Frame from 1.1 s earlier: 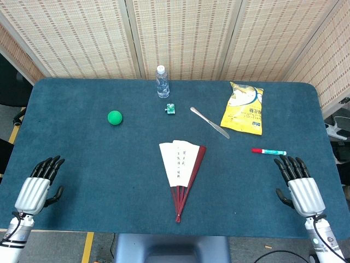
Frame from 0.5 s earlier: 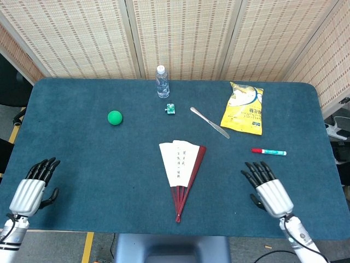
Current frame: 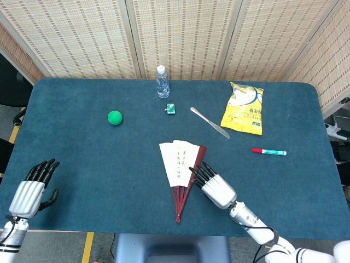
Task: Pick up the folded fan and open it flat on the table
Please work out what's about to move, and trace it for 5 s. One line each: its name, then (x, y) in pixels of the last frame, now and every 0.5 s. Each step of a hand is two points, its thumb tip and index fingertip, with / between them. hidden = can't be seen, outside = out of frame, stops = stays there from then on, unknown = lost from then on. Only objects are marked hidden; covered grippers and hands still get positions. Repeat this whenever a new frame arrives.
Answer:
white and red folding fan: (181, 170) (181, 170) (183, 172) (180, 173) (166, 173) (150, 173) (135, 172) (131, 175) (135, 175) (138, 166) (141, 157)
left robot hand: (57, 190)/(59, 162) (56, 188)/(59, 161) (57, 190)/(59, 163) (62, 189)/(65, 161) (78, 189)/(83, 161) (97, 185)/(103, 156) (115, 190)/(123, 162) (120, 183)/(124, 162) (114, 176)/(116, 162) (101, 165)/(101, 154) (84, 153)/(85, 146)
right robot hand: (193, 181)/(189, 168) (182, 177)/(177, 164) (179, 178)/(173, 162) (174, 175)/(167, 161) (163, 166)/(155, 152) (147, 165)/(138, 151) (133, 163)/(124, 149) (130, 165)/(121, 151) (134, 159)/(126, 146) (145, 153)/(137, 140) (156, 147)/(149, 134)

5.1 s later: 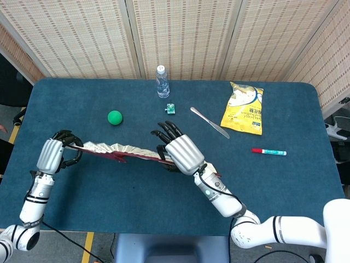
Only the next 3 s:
white and red folding fan: (142, 156) (140, 152) (145, 149) (158, 154) (168, 159) (170, 163) (170, 163)
left robot hand: (81, 151)/(82, 145) (75, 147)/(77, 138) (77, 151)/(78, 129) (82, 163)/(86, 138) (86, 172)/(91, 148) (80, 179)/(84, 153) (72, 184)/(75, 156)
right robot hand: (159, 146)/(151, 133) (156, 150)/(148, 134) (163, 155)/(155, 139) (175, 162)/(167, 145) (188, 171)/(180, 155) (215, 186)/(205, 162) (240, 196)/(230, 159)

